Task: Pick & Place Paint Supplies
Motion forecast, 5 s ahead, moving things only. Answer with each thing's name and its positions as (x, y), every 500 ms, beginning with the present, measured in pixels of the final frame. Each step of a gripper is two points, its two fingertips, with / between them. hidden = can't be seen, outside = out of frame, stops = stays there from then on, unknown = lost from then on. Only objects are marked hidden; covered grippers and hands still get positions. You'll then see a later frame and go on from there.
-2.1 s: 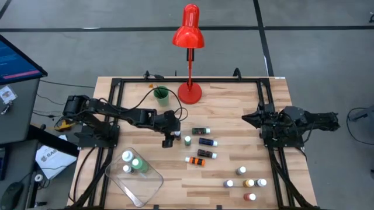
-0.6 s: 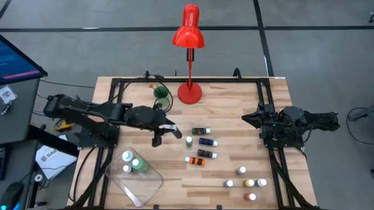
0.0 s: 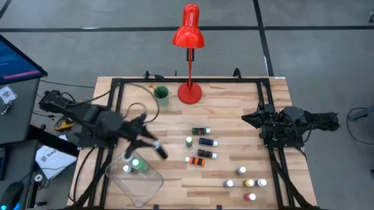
dark blue paint bottle: (160, 151) (130, 180) (119, 180) (120, 175) (120, 170) (121, 167) stops
robot's left gripper: (156, 142)/(155, 146) (131, 170)/(129, 175) (122, 173)/(119, 178) (119, 171)/(117, 175) (120, 166)/(119, 170) (122, 163)/(121, 167) (123, 162)/(122, 166) (123, 161)/(122, 167) (119, 164)/(117, 171) (115, 155)/(112, 161) (121, 102)/(120, 112)

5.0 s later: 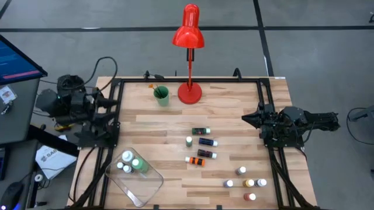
bright green paint bottle: (189, 141) (189, 141) (189, 141) (189, 141) (189, 141) (189, 141) (189, 141) (189, 141) (179, 144) (149, 158) (121, 173)
robot's left gripper: (121, 102)/(120, 112) (159, 111)/(160, 124) (190, 125)/(189, 136) (194, 131)/(192, 142) (194, 136)/(191, 147) (194, 136)/(191, 146) (192, 138)/(190, 145) (192, 139)/(191, 143) (187, 134)/(186, 138) (143, 149)/(140, 153) (122, 168)/(119, 171)

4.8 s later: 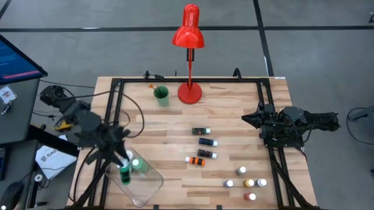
bright green paint bottle: (125, 172) (114, 175) (115, 172) (118, 172) stops
robot's left gripper: (127, 163)/(123, 166) (117, 168)/(113, 172) (117, 167)/(114, 172) (119, 169)/(117, 174) (122, 169)/(120, 174) (122, 170)/(120, 175) (119, 171)/(116, 177) (118, 170)/(114, 179) (114, 176)/(107, 183) (131, 121)/(129, 129) (164, 114)/(165, 123)

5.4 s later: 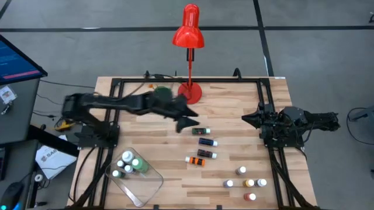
dark green paint bottle: (201, 131) (201, 131) (201, 131) (201, 131) (201, 131) (201, 131) (201, 131) (201, 131) (193, 134) (178, 140) (173, 141)
robot's left gripper: (199, 116)/(200, 123) (211, 120)/(213, 127) (209, 125)/(210, 133) (205, 126)/(206, 134) (195, 126)/(197, 133) (200, 126)/(200, 135) (200, 126)/(200, 136) (197, 128)/(197, 134) (188, 132)/(188, 137) (173, 139)/(173, 143) (168, 135)/(168, 144)

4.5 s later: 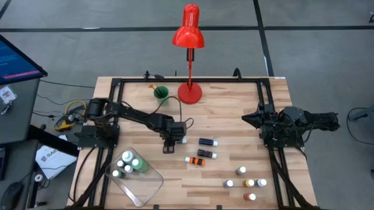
dark green paint bottle: (178, 140) (173, 141) (173, 141) (173, 141) (172, 141) (172, 141) (173, 138) (161, 140) (142, 160) (131, 177) (132, 184)
robot's left gripper: (173, 139)/(173, 143) (168, 135)/(168, 144) (182, 134)/(182, 144) (183, 137)/(183, 146) (182, 138)/(181, 146) (181, 140)/(181, 145) (184, 138)/(184, 142) (174, 133)/(173, 137) (142, 158)/(139, 162) (131, 177)/(128, 181) (138, 186)/(134, 191)

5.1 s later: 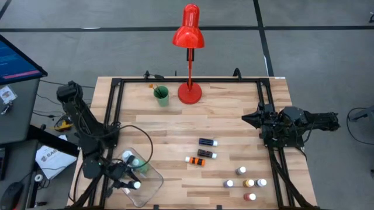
dark green paint bottle: (134, 185) (137, 176) (135, 179) (131, 184) (127, 190) (126, 187) (127, 185) (127, 183) (127, 181) (142, 148) (154, 124)
robot's left gripper: (139, 185)/(137, 189) (143, 175)/(141, 180) (151, 169)/(150, 174) (134, 190)/(130, 195) (130, 192)/(126, 196) (129, 190)/(125, 194) (130, 191)/(126, 194) (131, 189)/(127, 193) (129, 184)/(125, 189) (141, 123)/(143, 127) (162, 121)/(163, 125)

